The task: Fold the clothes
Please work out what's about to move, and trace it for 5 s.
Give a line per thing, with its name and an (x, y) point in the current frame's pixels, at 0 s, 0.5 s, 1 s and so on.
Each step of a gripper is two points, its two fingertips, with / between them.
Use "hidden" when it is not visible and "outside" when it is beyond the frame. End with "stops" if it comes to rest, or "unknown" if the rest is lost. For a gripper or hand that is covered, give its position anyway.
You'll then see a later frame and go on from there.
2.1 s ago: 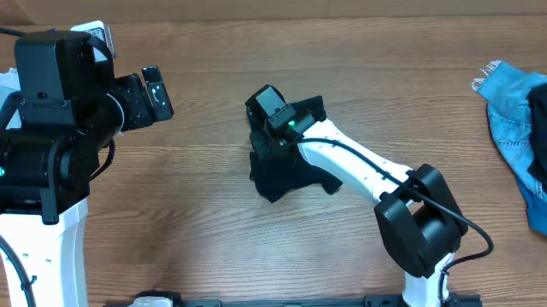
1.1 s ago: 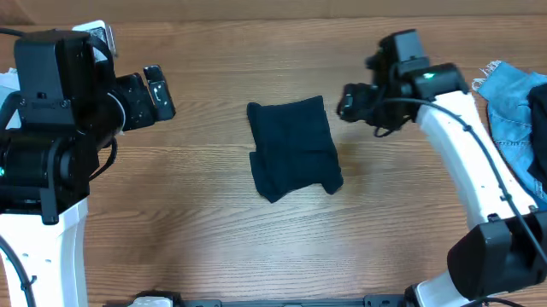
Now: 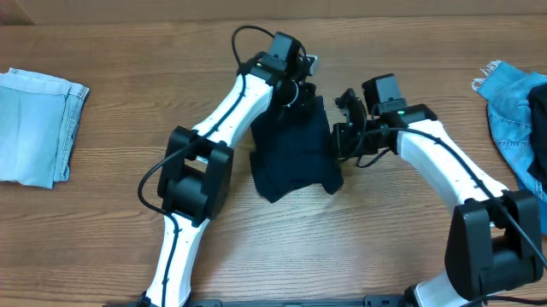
robot's left gripper: (310, 103)/(315, 104) (313, 106)/(320, 108) (300, 91)/(311, 93) (266, 85)/(280, 87) (267, 113)/(281, 115) (253, 100)/(267, 101) (257, 97)/(271, 98) (270, 120)/(286, 121) (258, 110)/(271, 110) (264, 109)/(280, 111) (263, 107)/(281, 108)
robot's right gripper: (324, 149)/(324, 149) (324, 169)/(324, 169) (327, 182)/(327, 182) (315, 155)/(330, 153) (314, 150)/(316, 150) (319, 173)/(321, 173) (306, 149)/(308, 148) (288, 184)/(289, 184) (290, 197)/(290, 197) (291, 178)/(291, 178) (294, 188)/(294, 188)

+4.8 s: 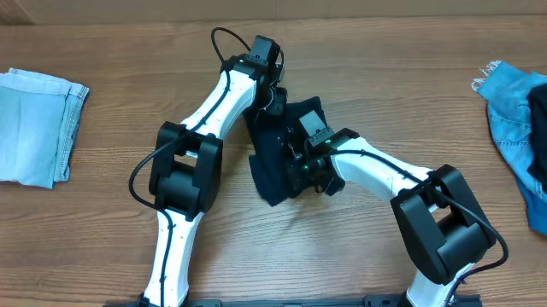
dark navy folded garment: (291, 150) (293, 159) (293, 161) (293, 161) (293, 161) (288, 164) (272, 167) (259, 165) stops
robot's left gripper: (264, 111)/(281, 112) (242, 95)/(259, 95) (221, 52)/(248, 51) (252, 47)/(295, 59) (142, 74)/(203, 74) (113, 93)/(177, 86) (116, 94)/(179, 86) (116, 94)/(180, 87) (136, 93)/(193, 86) (105, 157)/(168, 145) (209, 199)/(226, 196)
robot's right gripper: (293, 182)/(293, 182) (286, 194)/(295, 189) (307, 135)/(338, 128) (335, 140)/(369, 138) (324, 167)/(353, 166) (315, 176)/(328, 175) (251, 195)/(270, 197) (301, 184)/(326, 188) (293, 142)/(315, 138) (293, 126)/(317, 118) (278, 134)/(280, 134)

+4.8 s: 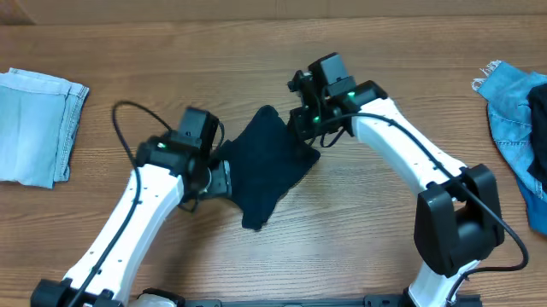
dark navy folded garment: (259, 165) (261, 158) (264, 151) (265, 148) (263, 149) (251, 141) (246, 138) (246, 138) (246, 132) (243, 124) (242, 120)
robot's left gripper: (194, 191)/(223, 185) (217, 194)/(236, 190) (212, 140)/(231, 133) (203, 131)/(224, 127) (231, 176)/(246, 173) (210, 143)/(228, 137) (196, 105)/(218, 98) (222, 174)/(239, 171) (214, 158)/(237, 154) (176, 115)/(208, 105) (189, 146)/(217, 125)
robot's right gripper: (288, 131)/(294, 129) (268, 144)/(269, 144) (275, 150)/(283, 149) (291, 138)/(300, 136) (290, 125)/(291, 124) (311, 133)/(311, 133) (299, 125)/(300, 125) (298, 98)/(299, 98) (295, 125)/(295, 125) (276, 150)/(277, 150) (293, 112)/(317, 109)

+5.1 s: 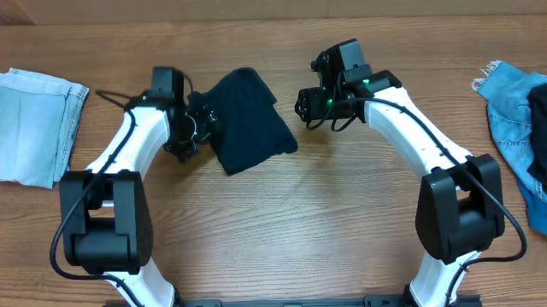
dark navy folded garment: (242, 120) (242, 120) (242, 120) (243, 119) (243, 118) (241, 118) (232, 113) (217, 93) (148, 63) (40, 65) (22, 63)
robot's left gripper: (194, 149)/(220, 127) (208, 146)/(224, 120) (218, 149)/(232, 130) (220, 139)/(230, 128) (215, 137)/(230, 120) (222, 131)/(227, 125) (218, 109)/(219, 109) (211, 61)/(211, 61) (123, 35)/(123, 34) (9, 38)/(9, 37) outside
robot's right gripper: (296, 111)/(320, 109) (299, 113)/(323, 111) (298, 113)/(321, 111) (297, 114)/(321, 112) (298, 115)/(320, 114) (301, 118)/(320, 117) (301, 119)/(320, 117) (301, 119)/(321, 118) (302, 121)/(321, 120) (304, 127)/(323, 126) (307, 136)/(326, 136)

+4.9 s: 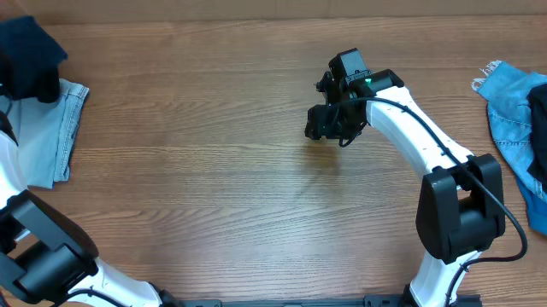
dark navy folded garment: (21, 58) (32, 97) (38, 101) (45, 105) (57, 108) stops
robot's left gripper: outside (0, 98)/(4, 89) (22, 136)/(29, 115) (33, 101)/(33, 101) (27, 95)/(27, 93) (28, 148)/(36, 125) (49, 155)/(55, 133) (50, 126)/(50, 125) (50, 152)/(58, 129) (59, 138)/(64, 120) (57, 130)/(66, 110)
robot's right gripper: (307, 136)/(327, 135) (301, 142)/(321, 140) (300, 139)/(319, 137) (294, 143)/(314, 139) (282, 139)/(299, 135) (213, 161)/(237, 153) (217, 166)/(241, 157) (221, 172)/(244, 162) stops

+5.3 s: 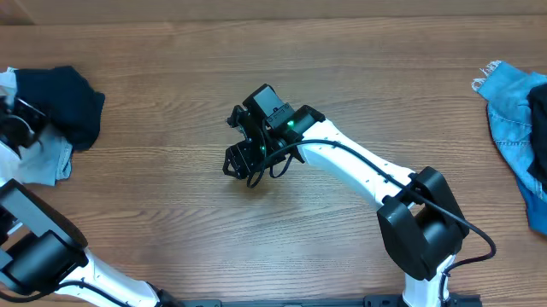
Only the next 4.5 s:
dark navy folded garment: (60, 105) (46, 78) (38, 98) (29, 118) (26, 125) (27, 126) (30, 127) (29, 129) stops
robot's left gripper: (47, 106)/(48, 104) (20, 66)/(21, 63) outside outside outside/(6, 123) (39, 141)/(40, 140) (23, 126)/(26, 121) (22, 158)/(31, 144) outside (132, 106)/(170, 107)
robot's right gripper: (225, 175)/(246, 165) (228, 176)/(247, 168) (228, 176)/(247, 168) (231, 180)/(250, 171) (233, 173)/(253, 162) (237, 178)/(258, 167) (239, 180)/(260, 169) (244, 186)/(265, 176) (242, 168)/(265, 155) (388, 78)/(427, 86)

